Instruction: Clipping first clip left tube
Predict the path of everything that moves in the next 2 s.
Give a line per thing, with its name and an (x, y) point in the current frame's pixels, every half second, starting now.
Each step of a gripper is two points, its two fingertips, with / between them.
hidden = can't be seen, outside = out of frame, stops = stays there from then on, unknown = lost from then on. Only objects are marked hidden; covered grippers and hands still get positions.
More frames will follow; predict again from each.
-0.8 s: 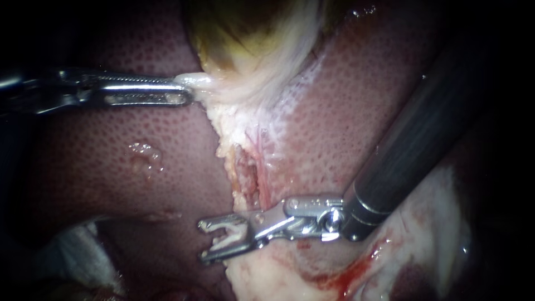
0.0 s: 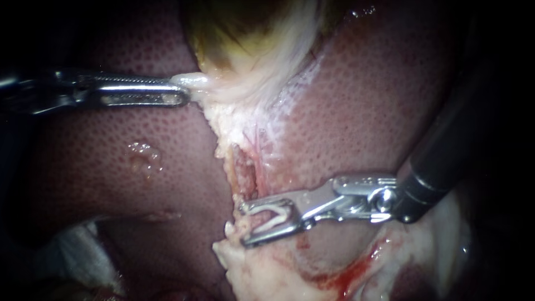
white surgical clip: (268, 220) (281, 204) (254, 217) (237, 225) (228, 228)
right gripper: (242, 208)/(243, 242) (255, 192)/(257, 226) (229, 203)/(232, 240) (211, 211)/(215, 248) (204, 222)/(206, 242)

